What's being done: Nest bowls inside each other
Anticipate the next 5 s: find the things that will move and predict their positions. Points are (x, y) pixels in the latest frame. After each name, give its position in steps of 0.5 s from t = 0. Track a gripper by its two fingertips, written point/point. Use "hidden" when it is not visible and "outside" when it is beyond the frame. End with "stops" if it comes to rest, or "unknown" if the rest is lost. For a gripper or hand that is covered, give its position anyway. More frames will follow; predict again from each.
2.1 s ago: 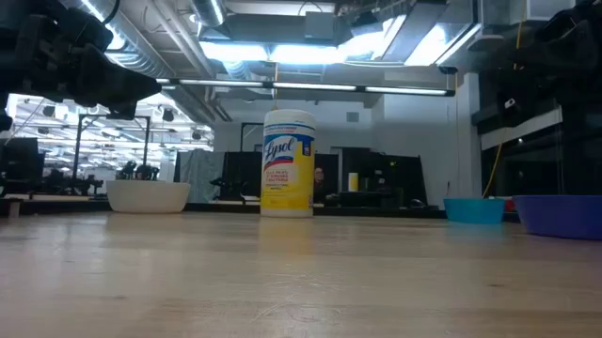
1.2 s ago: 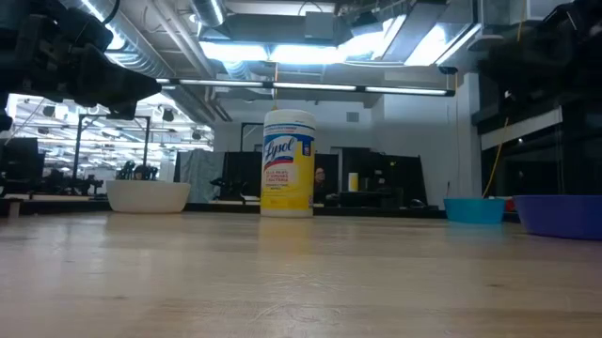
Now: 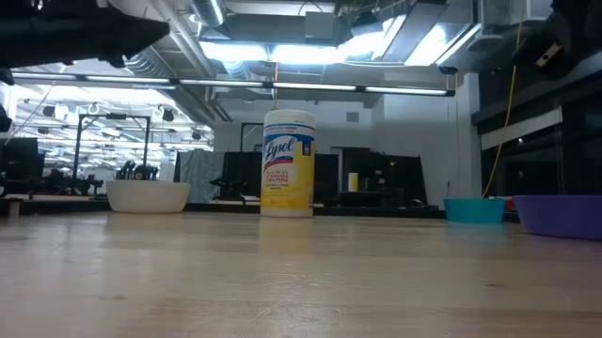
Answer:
green bowl: hidden hidden hidden hidden hidden (379, 24) (324, 35) (310, 56) (296, 59) (282, 64) (248, 85)
robot's left gripper: (170, 30)/(170, 28) outside outside outside outside (231, 16)/(231, 14) (272, 25)/(275, 27) (270, 17)/(277, 21) (264, 35)/(273, 39) (259, 48)/(259, 48) (224, 68)/(224, 68)
robot's right gripper: (597, 47)/(578, 63) outside outside outside outside (377, 19)/(377, 18) (331, 27)/(331, 27) (316, 51)/(316, 50) (307, 45)/(307, 45) (295, 37)/(297, 35) outside

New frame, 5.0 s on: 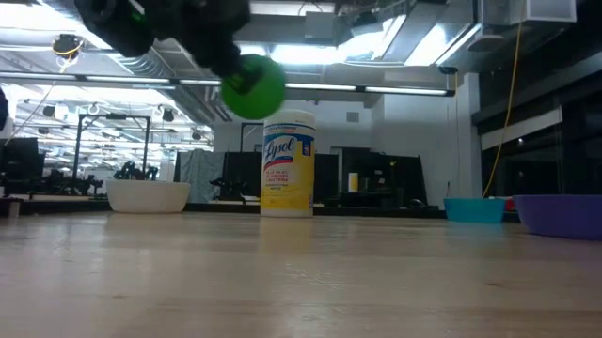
green bowl: (253, 87) (174, 56) (189, 11) (192, 49) (193, 93) (184, 127) (156, 142) (162, 168) (153, 180) hidden hidden
robot's left gripper: (231, 68)/(231, 68) (147, 41)/(148, 41) (169, 13)/(169, 13) (150, 8)/(150, 8) (177, 99)/(177, 99) (164, 129)/(164, 129) (129, 132)/(129, 132) (133, 170)/(134, 170) (136, 166)/(142, 165) (166, 120)/(171, 118) outside

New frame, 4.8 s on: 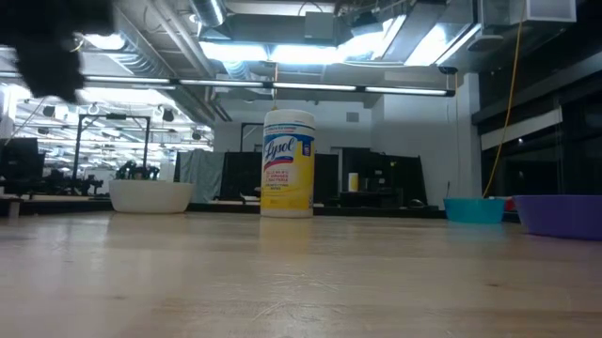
red bowl: hidden hidden hidden hidden (176, 125) (183, 123) (164, 150) (160, 161) (147, 182) stops
robot's left gripper: (69, 98)/(64, 88) outside outside outside (123, 138)/(123, 138) (176, 99)/(176, 99) (143, 141)/(143, 141) (139, 149)/(140, 149) (138, 143)/(144, 145) (188, 128)/(192, 128) (132, 165)/(132, 165)

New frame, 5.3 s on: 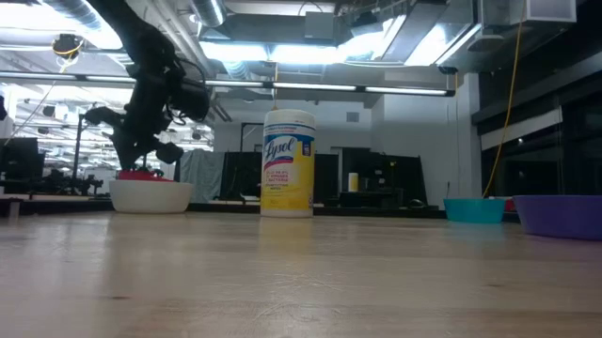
purple bowl: (566, 217) (566, 217) (566, 217) (566, 217) (566, 217) (566, 217) (535, 210) (446, 158) (375, 121) (355, 96) (350, 61)
robot's left gripper: (126, 169)/(126, 169) (200, 138)/(200, 138) outside outside outside outside outside outside (219, 29)/(219, 34) (230, 47)/(221, 50) (247, 3)/(233, 1)
robot's right gripper: outside outside outside outside outside (600, 188)/(585, 185) (579, 219)/(571, 219) (420, 46)/(420, 47) (376, 130)/(376, 130) (374, 23)/(374, 24) (393, 6)/(393, 6)

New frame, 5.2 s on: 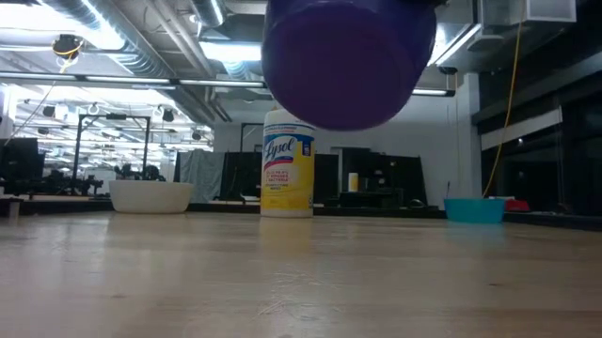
purple bowl: (348, 47) (343, 43) (337, 41) (298, 80) (213, 137) (157, 152) (148, 173) (151, 177) (150, 178) (148, 181) (148, 186)
robot's left gripper: outside outside (268, 30)/(262, 29) (257, 86)/(257, 86) (200, 125)/(200, 125) (163, 133)/(163, 133) (165, 169)/(165, 169) (164, 158)/(168, 159) (166, 160)/(169, 160) (158, 172)/(161, 173) (156, 183)/(156, 183)
robot's right gripper: (386, 2)/(386, 2) outside outside outside outside outside outside outside outside outside outside

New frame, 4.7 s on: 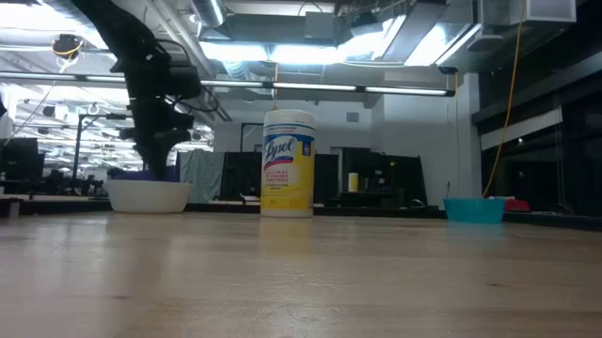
light blue bowl: (474, 210) (474, 210) (474, 210) (474, 210) (474, 210) (474, 210) (474, 210) (474, 210) (471, 202) (461, 195) (475, 189)
robot's left gripper: (161, 178)/(162, 178) (164, 179)/(165, 179) (192, 148)/(198, 147) outside outside outside outside outside outside outside outside
robot's right gripper: outside outside outside (490, 37)/(475, 49) (476, 123)/(483, 127) (475, 152)/(485, 153) (472, 193)/(481, 192) (459, 199)/(467, 199) (460, 206)/(460, 206) (459, 193)/(459, 193) (503, 174)/(503, 174)

